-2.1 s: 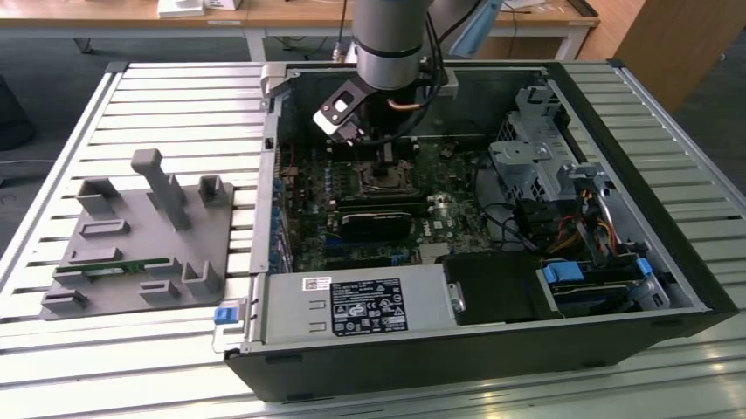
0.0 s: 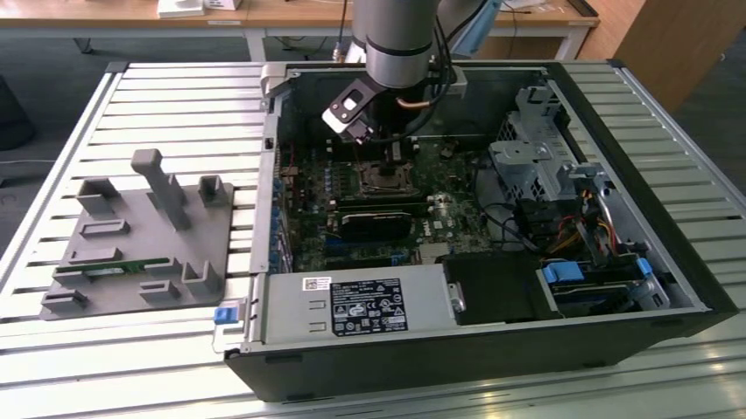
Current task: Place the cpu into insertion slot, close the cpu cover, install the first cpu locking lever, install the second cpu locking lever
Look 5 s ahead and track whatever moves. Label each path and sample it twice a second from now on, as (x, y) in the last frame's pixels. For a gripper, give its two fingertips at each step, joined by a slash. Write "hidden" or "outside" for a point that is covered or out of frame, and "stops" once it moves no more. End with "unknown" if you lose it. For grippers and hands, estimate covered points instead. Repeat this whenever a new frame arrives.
gripper: (387, 181)/(387, 180) (387, 180)/(387, 180) (387, 180)/(387, 180) (387, 179)/(387, 179) (387, 175)/(387, 175) (388, 171)/(388, 170) (388, 167)/(388, 167) (389, 163)/(389, 163) (389, 158)/(389, 158) (390, 154)/(390, 154) (390, 150)/(390, 150)

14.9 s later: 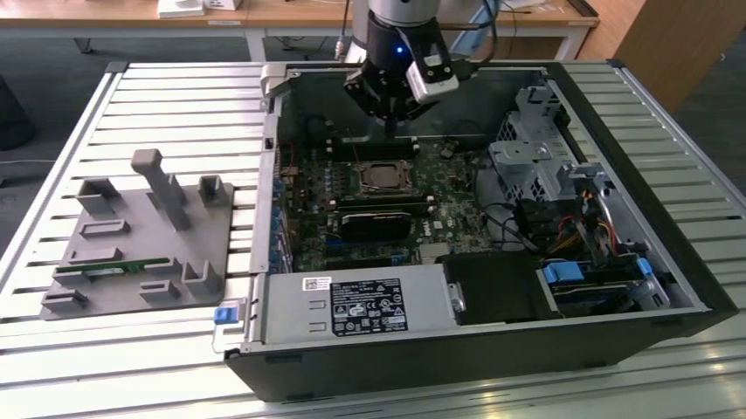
gripper: (389, 144)/(388, 144) (383, 147)/(383, 147) (373, 149)/(373, 149) (363, 152)/(363, 152) (358, 154)/(358, 154) (354, 154)/(354, 154) (350, 154)/(350, 154) (349, 155)/(348, 155) (346, 154)/(346, 154) (345, 151)/(345, 151) (342, 149)/(342, 149)

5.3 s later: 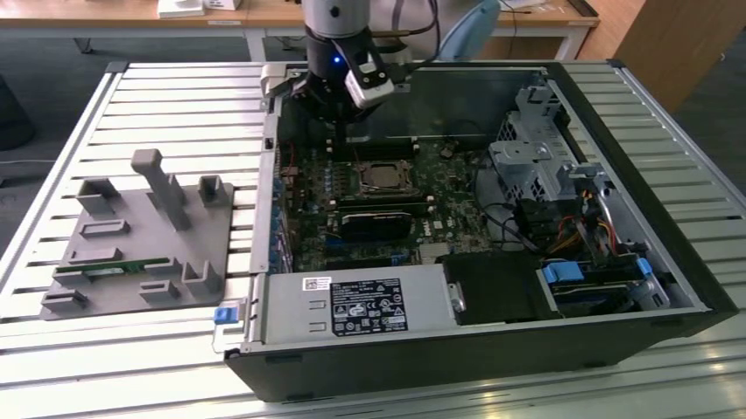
metal cpu locking lever: (354, 150) (359, 150) (363, 150) (367, 150) (371, 150) stops
gripper: (341, 147)/(341, 147) (342, 145)/(341, 145) (349, 145)/(349, 145) (361, 144)/(361, 144) (367, 144)/(367, 144) (367, 141)/(366, 141) (367, 144)/(367, 144) (370, 145)/(369, 145) (371, 147)/(371, 147) (374, 149)/(374, 149) (378, 150)/(378, 150)

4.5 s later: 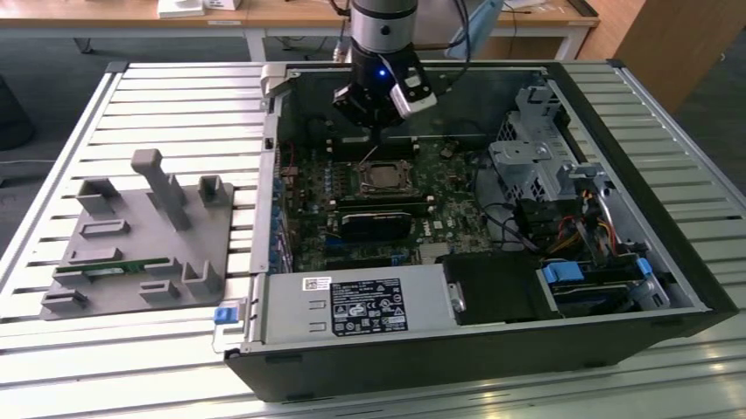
gripper: (374, 149)/(374, 149) (378, 150)/(378, 150) (382, 151)/(382, 151) (386, 153)/(385, 153) (388, 155)/(387, 155) (389, 157)/(388, 157) (389, 160)/(389, 160) stops

